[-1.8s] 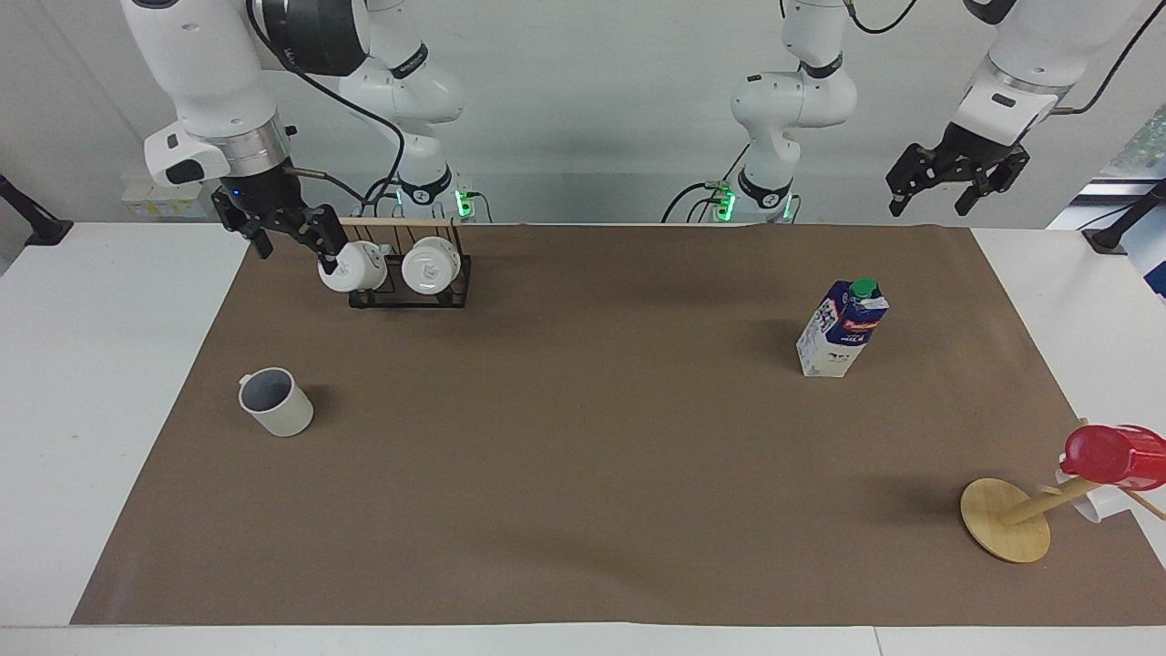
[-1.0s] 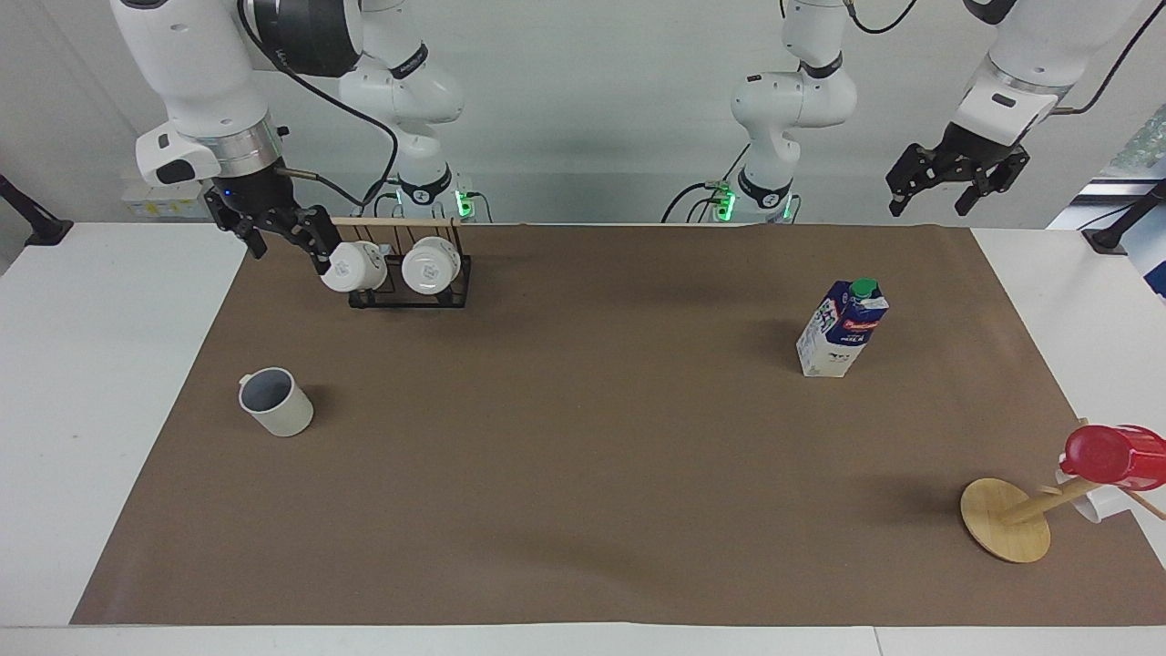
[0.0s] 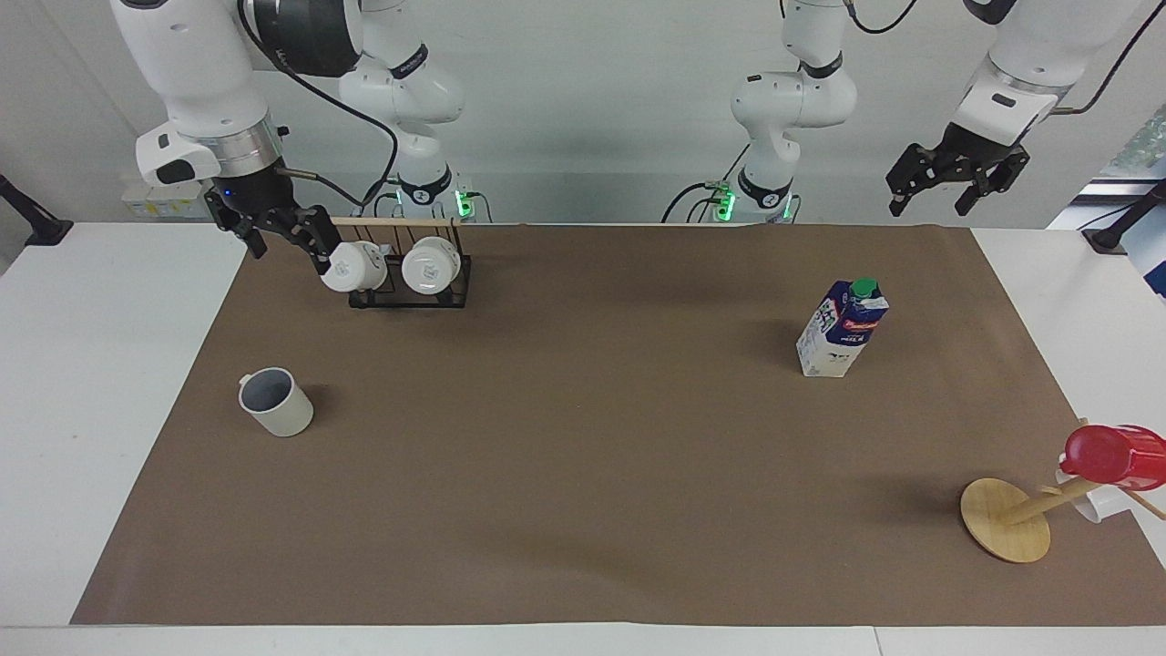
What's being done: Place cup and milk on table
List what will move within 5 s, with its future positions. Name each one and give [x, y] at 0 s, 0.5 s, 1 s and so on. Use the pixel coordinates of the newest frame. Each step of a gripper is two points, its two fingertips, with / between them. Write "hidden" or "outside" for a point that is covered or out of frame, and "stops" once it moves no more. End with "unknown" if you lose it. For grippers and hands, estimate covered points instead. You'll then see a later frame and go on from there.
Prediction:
robot's right gripper: [262, 255]/[322, 270] [262, 255]/[322, 270] [262, 255]/[322, 270] [262, 255]/[322, 270] [262, 255]/[322, 270] [262, 255]/[322, 270] [262, 255]/[322, 270] [261, 254]/[320, 270] [253, 254]/[312, 270] [234, 288]/[294, 303] [239, 350]/[294, 362]

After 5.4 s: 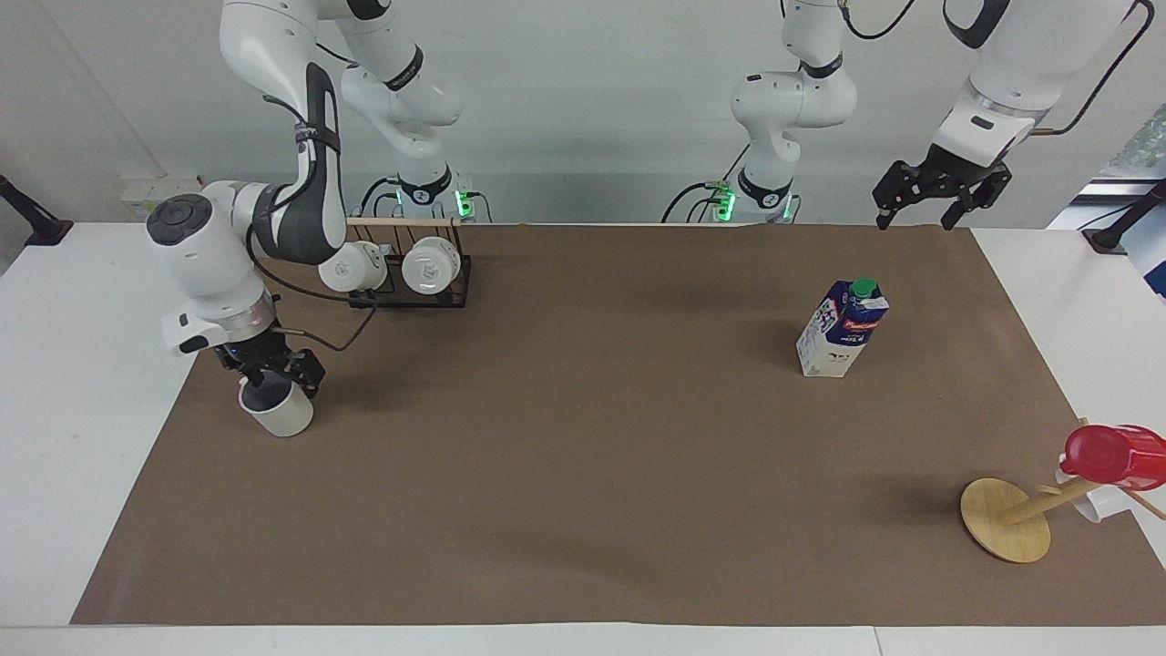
white mug with dark interior: [277, 401] [278, 403] [283, 410] [313, 407] [429, 384] [536, 351] [585, 347] [620, 352] [642, 352] stops
blue and white milk carton: [840, 328] [840, 328] [840, 328] [840, 328] [840, 328] [843, 328] [848, 327] [857, 315] [839, 304] [814, 300] [787, 298]
robot's left gripper: [890, 219]/[951, 218] [869, 261]/[926, 260] [847, 277]/[905, 280] [840, 296]/[895, 299] [837, 306]/[892, 310] [848, 311]/[879, 314] [854, 310]/[879, 312] [870, 292]/[894, 293] [851, 273]/[876, 273] [826, 269]/[851, 269] [803, 266]/[827, 266]
robot's right gripper: [260, 383]/[311, 393] [273, 399]/[315, 407] [297, 408]/[300, 408] [333, 399]/[335, 399] [453, 374]/[456, 374] [565, 338]/[567, 338] [613, 336]/[615, 336] [647, 347]/[649, 347] [666, 344]/[668, 344] [652, 347]/[680, 347] [579, 325]/[637, 330]

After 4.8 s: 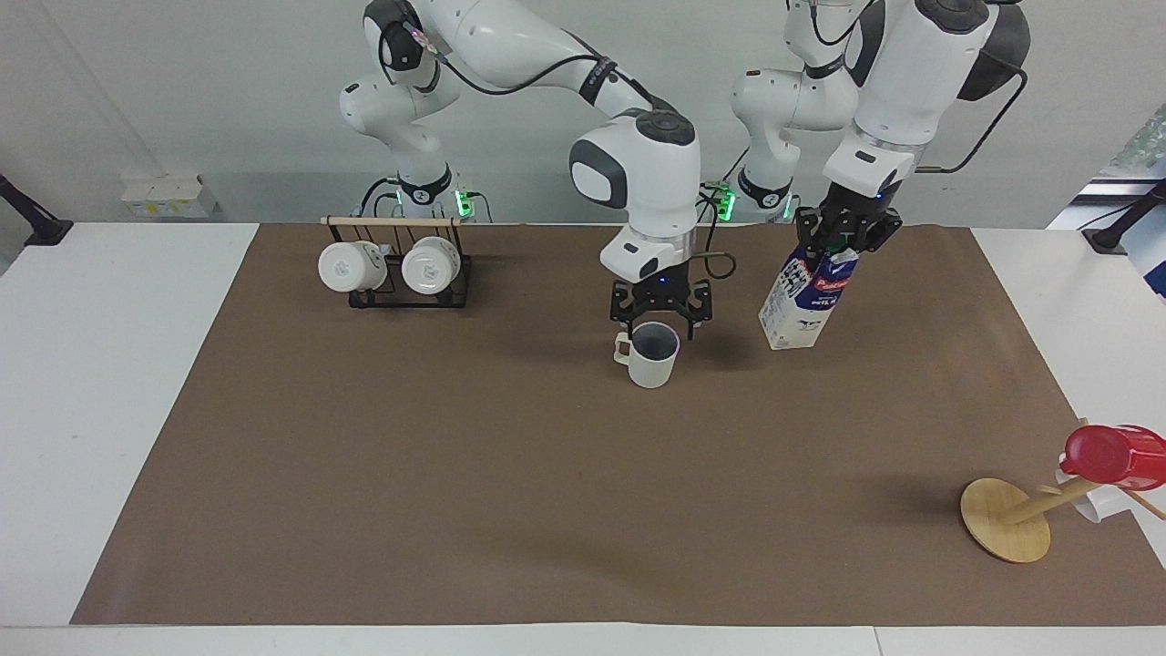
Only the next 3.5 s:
blue and white milk carton: [805, 299] [761, 297] [738, 325] [727, 333] stops
robot's left gripper: [817, 268]/[842, 268] [772, 267]/[796, 267] [739, 305]/[762, 305] [728, 321]/[750, 320] [715, 319]/[760, 316] [766, 277]/[825, 276] [852, 237]/[916, 238] [867, 209]/[933, 209]
robot's right gripper: [631, 337]/[684, 338] [488, 305]/[548, 315] [334, 262]/[396, 272] [312, 260]/[376, 269] stops

